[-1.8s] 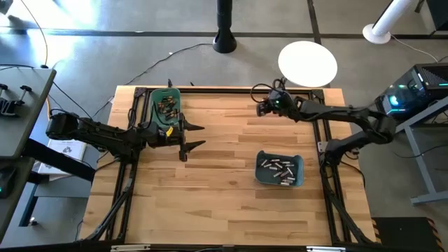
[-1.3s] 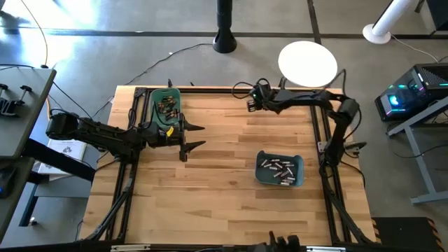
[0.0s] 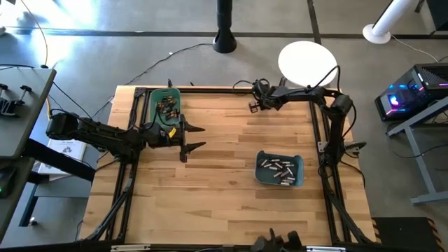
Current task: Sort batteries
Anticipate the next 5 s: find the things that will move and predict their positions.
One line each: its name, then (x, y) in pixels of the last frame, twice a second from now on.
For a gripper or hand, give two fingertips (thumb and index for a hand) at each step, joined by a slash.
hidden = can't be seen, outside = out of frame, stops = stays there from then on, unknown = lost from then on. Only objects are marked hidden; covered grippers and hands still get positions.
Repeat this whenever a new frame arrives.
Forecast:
robot's right gripper: (264, 105)/(266, 105) (265, 121)/(266, 120) (283, 168)/(283, 167) (283, 171)/(284, 169) (276, 167)/(280, 162) (263, 100)/(270, 96) (269, 95)/(272, 95) (270, 101)/(270, 101) (287, 110)/(291, 108) (295, 120)/(304, 120) (296, 114)/(303, 112)

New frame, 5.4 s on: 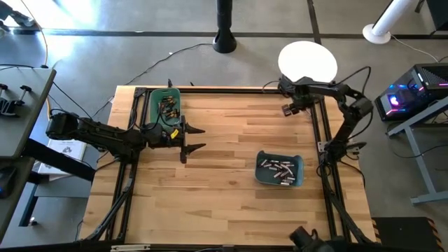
blue plastic bin: (279, 169) (279, 169) (279, 169) (279, 169) (279, 169) (279, 169) (279, 169) (279, 169) (269, 156) (259, 143) (252, 131)
silver and black battery: (279, 166) (279, 166) (279, 166) (279, 166) hidden hidden hidden hidden hidden hidden (250, 130)
silver and black battery: hidden hidden hidden (300, 120) hidden hidden hidden hidden hidden hidden (253, 132)
robot's left gripper: (205, 132)/(206, 144) (205, 133)/(206, 144) (205, 133)/(206, 145) (205, 134)/(206, 145) (205, 134)/(206, 145) (206, 132)/(206, 144) (205, 132)/(206, 144) (205, 132)/(206, 143) (205, 132)/(206, 143) (203, 129)/(205, 140) (194, 126)/(196, 137)
robot's right gripper: (299, 112)/(306, 109) (301, 116)/(306, 112) (297, 119)/(301, 115) (296, 121)/(297, 121) (276, 127)/(276, 126) (270, 173)/(270, 172) (271, 171)/(274, 165) (252, 174)/(258, 169) (253, 171)/(256, 169) (250, 165)/(250, 165) (251, 151)/(251, 151)

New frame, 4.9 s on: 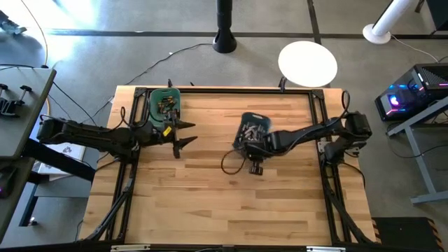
blue plastic bin: (251, 133) (254, 123) (256, 114) (259, 104) stops
green plastic bin: (165, 109) (165, 109) (165, 109) (165, 109) (167, 108) (173, 107) (194, 104) (216, 103) (223, 104) stops
silver and black battery: (250, 132) (252, 123) (255, 114) (257, 105) stops
silver and black battery: (253, 134) (256, 125) (258, 116) (261, 107) stops
robot's left gripper: (195, 125)/(198, 136) (190, 127)/(192, 138) (188, 126)/(191, 136) (172, 121)/(177, 129) (173, 119)/(176, 125) (181, 123)/(182, 125) (199, 122)/(200, 122) (223, 119)/(223, 119) (232, 114)/(234, 118) (230, 99)/(233, 107) (182, 87)/(186, 91)
robot's right gripper: (251, 155)/(251, 155) (257, 131)/(257, 131) (261, 122)/(261, 118) (260, 120)/(261, 113) (264, 141)/(265, 134) (262, 158)/(263, 151) (261, 159)/(262, 151) (260, 158)/(262, 151) (260, 157)/(262, 150) (264, 153)/(267, 146) (281, 135)/(286, 133)

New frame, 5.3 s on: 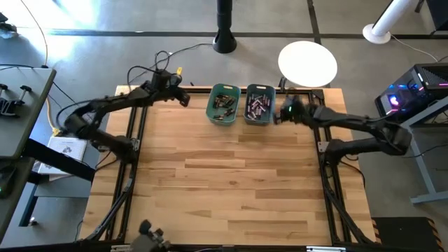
blue plastic bin: (260, 104) (258, 104) (252, 104) (247, 104) stops
silver and black battery: (258, 105) (256, 105) (250, 105) (245, 104) stops
silver and black battery: (262, 107) (260, 107) (255, 107) (249, 106) stops
robot's left gripper: (185, 90)/(187, 92) (197, 98)/(198, 99) (192, 105)/(194, 106) (198, 106)/(199, 107) (184, 97)/(184, 97) (173, 110)/(173, 110) (175, 120)/(175, 120) (173, 124)/(173, 124) (175, 132)/(175, 132) stops
robot's right gripper: (281, 113)/(286, 111) (275, 102)/(275, 102) (266, 101)/(266, 101) (259, 98)/(259, 98) (269, 109)/(269, 109) (272, 146)/(272, 146) (279, 160)/(279, 160) (280, 159)/(280, 159) (279, 153)/(279, 153) (277, 151)/(277, 151) (277, 140)/(277, 140)

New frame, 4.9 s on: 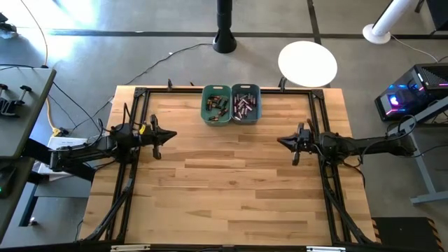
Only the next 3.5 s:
human hand: outside outside outside outside outside (0, 190)/(6, 187) (0, 186)/(8, 181) (0, 179)/(13, 171)

